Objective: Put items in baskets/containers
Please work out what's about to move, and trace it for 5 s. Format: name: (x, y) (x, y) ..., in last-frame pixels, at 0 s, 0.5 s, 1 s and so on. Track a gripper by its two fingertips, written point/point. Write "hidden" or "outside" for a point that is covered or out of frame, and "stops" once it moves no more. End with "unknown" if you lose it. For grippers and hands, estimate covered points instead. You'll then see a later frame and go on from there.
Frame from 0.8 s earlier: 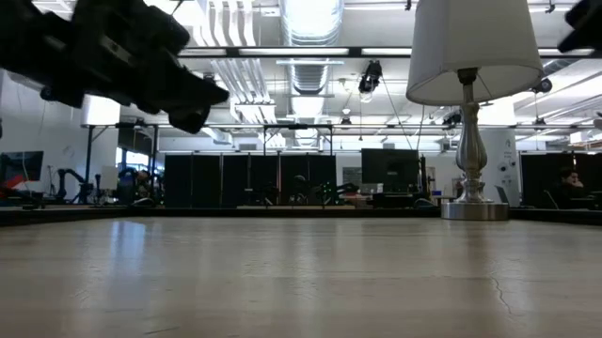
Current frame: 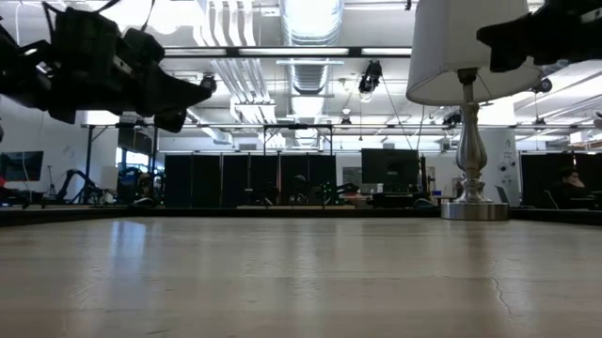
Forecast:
robot's left gripper: (209, 90)/(209, 90) (184, 99)/(184, 99) (173, 101)/(173, 101) (156, 96)/(156, 96) (158, 106)/(158, 106) stops
robot's right gripper: (480, 34)/(480, 34) (462, 53)/(462, 53) (464, 66)/(464, 66) (461, 77)/(461, 77) (457, 104)/(457, 104) (454, 119)/(454, 119) (453, 132)/(453, 132) stops

